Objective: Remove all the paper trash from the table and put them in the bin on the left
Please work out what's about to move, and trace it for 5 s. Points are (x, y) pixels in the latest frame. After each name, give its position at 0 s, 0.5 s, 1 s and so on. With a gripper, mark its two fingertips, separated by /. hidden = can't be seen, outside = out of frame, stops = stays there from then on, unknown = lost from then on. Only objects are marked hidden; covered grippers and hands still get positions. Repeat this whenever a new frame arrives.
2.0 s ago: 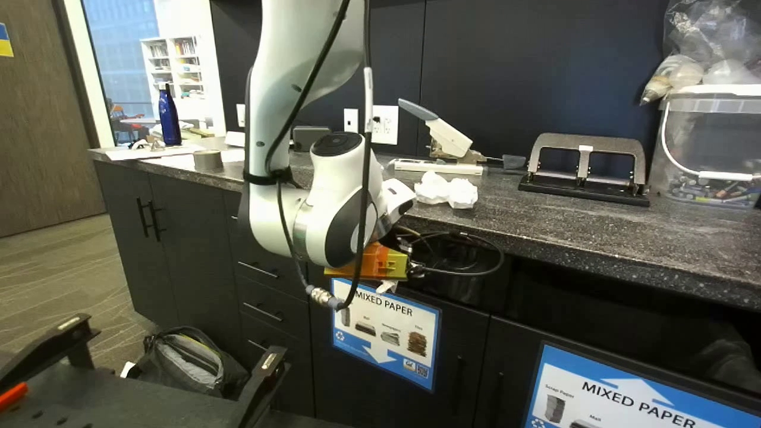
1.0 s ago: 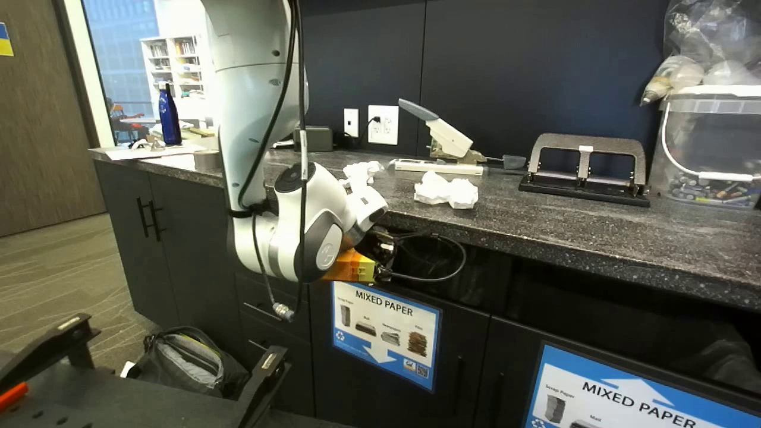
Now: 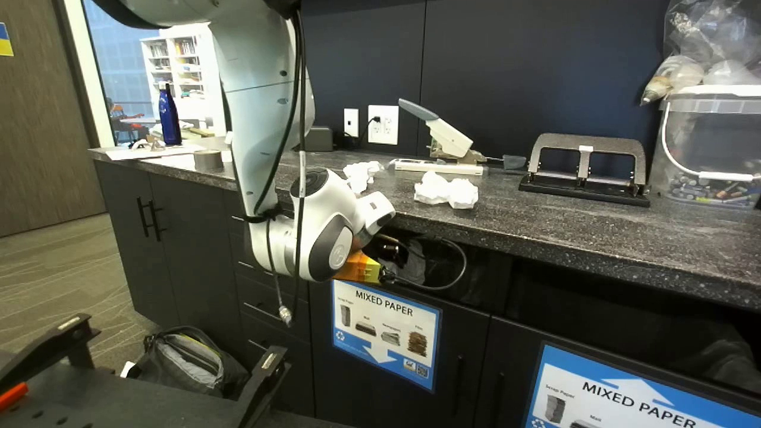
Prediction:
gripper: (399, 263)/(372, 261) (400, 262)/(366, 259) (392, 251)/(354, 248) (417, 201)/(375, 207) (440, 143)/(400, 156) (469, 138)/(424, 151) (473, 156)/(426, 161) (492, 189)/(448, 195) (486, 190)/(447, 198) (476, 199)/(452, 204) (464, 203)/(460, 204)

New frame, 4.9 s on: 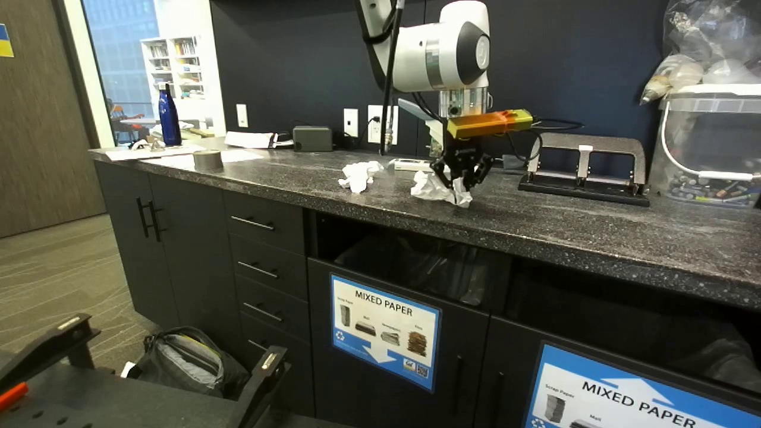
large crumpled white paper: (441, 188) (426, 189) (389, 206) (351, 224) (313, 241) (333, 248) (353, 256) (372, 264) (386, 267) (395, 265) (404, 263)
gripper: (465, 203)/(460, 204) (449, 206)/(443, 206) (412, 207)/(407, 208) (366, 238)/(361, 237) (322, 264)/(317, 264) (334, 276)/(329, 275) (360, 289)/(355, 287) (372, 286)/(368, 284) (388, 281)/(384, 278) (395, 270)/(392, 267) (401, 277)/(398, 275)

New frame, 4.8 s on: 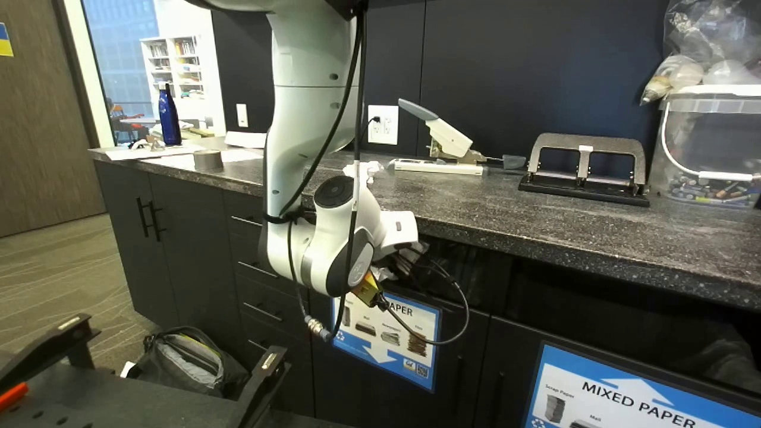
gripper: (398, 273)/(394, 270) (403, 279)/(399, 276) (409, 282)/(396, 272) (405, 276)/(377, 260) (378, 261)/(349, 252) (343, 258)/(312, 253) (348, 201)/(314, 206) (386, 148)/(351, 162) (391, 155)/(355, 159) (377, 173)/(342, 174) (383, 182)/(349, 183)

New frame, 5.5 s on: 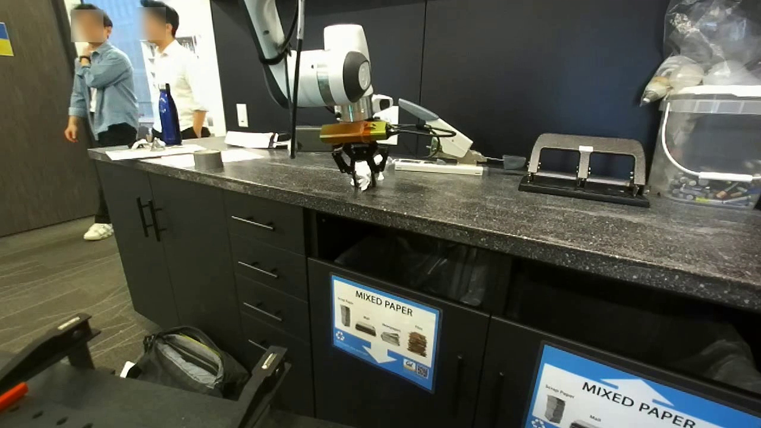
crumpled white paper: (366, 174) (383, 171) (379, 174) (365, 204) (349, 238) (357, 273) (374, 280) (385, 271) (392, 261) (399, 253) (403, 252)
gripper: (374, 184)/(358, 185) (378, 186)/(376, 186) (371, 191)/(368, 191) (349, 208)/(346, 208) (333, 261)/(328, 261) (339, 300)/(334, 299) (375, 298)/(370, 297) (383, 278)/(378, 278) (381, 266)/(378, 266) (386, 277)/(383, 277) (389, 267)/(387, 266)

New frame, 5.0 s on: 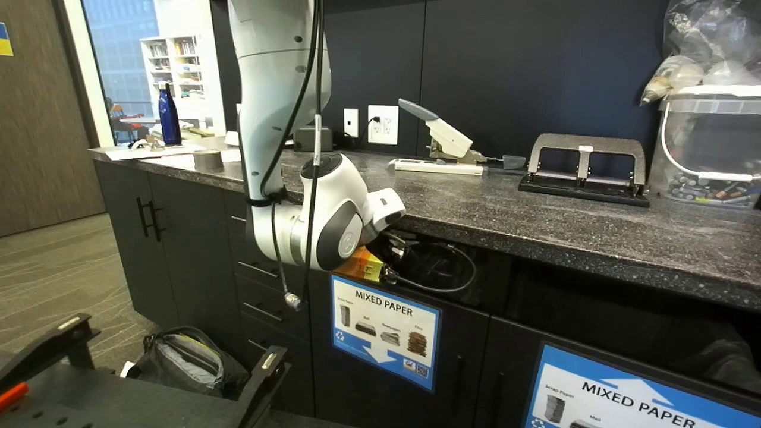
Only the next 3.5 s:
gripper: (389, 267)/(387, 266) (390, 266)/(384, 265) (399, 267)/(374, 262) (395, 264)/(362, 258) (366, 272)/(328, 265) (380, 219)/(332, 221) (362, 120)/(305, 127) (320, 19)/(250, 26)

